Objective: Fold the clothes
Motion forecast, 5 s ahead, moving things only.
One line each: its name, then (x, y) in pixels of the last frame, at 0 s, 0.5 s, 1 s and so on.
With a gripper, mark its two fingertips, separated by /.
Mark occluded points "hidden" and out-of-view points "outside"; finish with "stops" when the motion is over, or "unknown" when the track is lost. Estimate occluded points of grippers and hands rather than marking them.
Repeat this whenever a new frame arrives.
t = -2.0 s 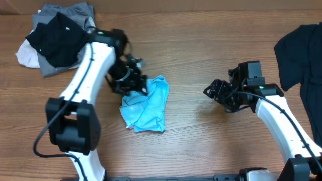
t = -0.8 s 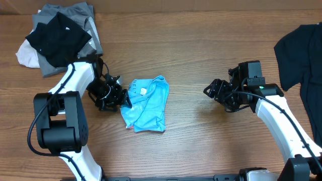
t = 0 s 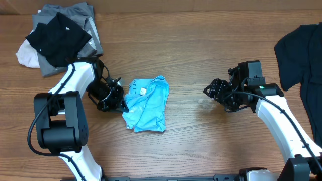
light blue printed t-shirt: (147, 105) (147, 104) (148, 105) (148, 105) (148, 105) (148, 105) (148, 105) (148, 105) (149, 106) (153, 104) (156, 102)
robot's left gripper: (127, 111)/(128, 111) (129, 108)/(130, 107) (147, 114)/(152, 114) (159, 120)/(162, 121) (137, 96)/(142, 95) (132, 107)/(134, 107) (136, 112)/(139, 111) (136, 116)/(140, 115) (137, 116)/(139, 115) (127, 119)/(127, 119) (131, 109)/(131, 109)
robot's right gripper: (204, 91)/(218, 99) (204, 91)/(218, 99) (204, 90)/(218, 98) (204, 89)/(218, 97) (196, 87)/(200, 90) (165, 96)/(165, 96) (156, 101)/(156, 101) (143, 118)/(143, 118) (148, 126)/(148, 126) (157, 122)/(157, 122) (154, 93)/(155, 93)

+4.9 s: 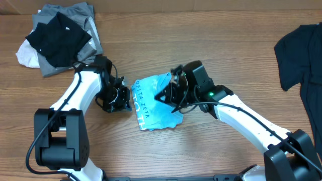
robot's left gripper: (130, 110)/(130, 110) (129, 108)/(131, 107) (134, 96)/(135, 96) (136, 97)/(136, 97) (133, 81)/(133, 81) (150, 84)/(151, 84) (148, 83)/(149, 82) (137, 72)/(139, 72) (123, 70)/(144, 63) (97, 75)/(124, 68) (104, 104)/(131, 99)
robot's right gripper: (156, 99)/(157, 99) (148, 87)/(148, 87) (148, 93)/(148, 93) (159, 88)/(159, 88) (159, 75)/(159, 75) (163, 102)/(163, 102) (160, 127)/(160, 127) (169, 124)/(169, 124) (178, 109)/(200, 112) (193, 97)/(215, 105) (220, 84)/(237, 96)

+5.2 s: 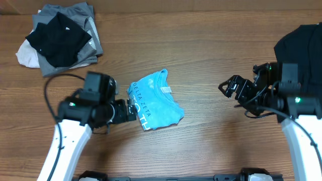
light blue printed t-shirt: (154, 102) (154, 102) (156, 101) (156, 98) (150, 88) (115, 61) (81, 34) (71, 33) (62, 38) stops
robot's left gripper: (111, 118)/(136, 112) (122, 117)/(141, 111) (133, 114)/(148, 107) (140, 106)/(150, 101) (141, 92)/(141, 92) (110, 52)/(111, 52) (72, 30)/(73, 30) (58, 33)/(59, 33) (48, 51)/(54, 48) (29, 48)/(50, 37) (52, 30)/(52, 30)
robot's right gripper: (220, 87)/(238, 100) (227, 85)/(250, 96) (227, 85)/(250, 96) (227, 85)/(250, 96) (227, 86)/(250, 97) (227, 89)/(250, 100) (227, 91)/(250, 102) (227, 92)/(250, 104) (227, 97)/(251, 109) stops

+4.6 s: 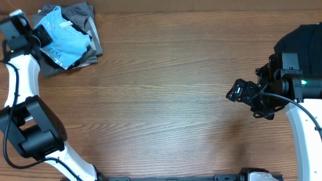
robot's left gripper: (31, 39)/(44, 32) (58, 36)/(58, 36) (62, 39)/(62, 39) (48, 26)/(48, 26) (47, 45)/(48, 44) (53, 26)/(54, 26) (67, 41)/(67, 41) (67, 41)/(67, 41) (75, 34)/(78, 32) (59, 31)/(80, 18) (53, 42)/(80, 28)
robot's right gripper: (227, 97)/(251, 108) (227, 96)/(251, 108) (227, 96)/(251, 108) (227, 96)/(251, 108) (227, 99)/(251, 111) (227, 99)/(251, 111) (227, 98)/(251, 110) (228, 96)/(252, 108) (229, 96)/(253, 108) (229, 93)/(253, 104) (220, 86)/(240, 97)

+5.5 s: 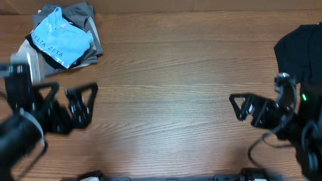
robot's left gripper: (60, 86)/(95, 85) (72, 152)/(113, 165) (63, 164)/(107, 173) stops
robot's right gripper: (231, 97)/(254, 102) (248, 111)/(274, 117) (254, 112)/(281, 121) (254, 113)/(282, 123) (254, 113)/(282, 123) (254, 107)/(280, 115) (234, 102)/(256, 103) (231, 102)/(254, 101) (227, 104)/(253, 100) stops

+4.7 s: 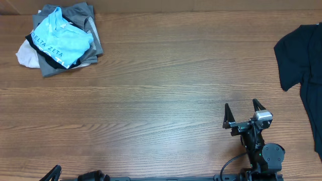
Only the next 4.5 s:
robot's left gripper: (61, 164)/(106, 172) (61, 164)/(106, 172) (64, 161)/(105, 166) (79, 125)/(112, 133) (88, 107)/(114, 109) (81, 103)/(106, 101) (85, 105)/(109, 102) (86, 107)/(111, 105) stops

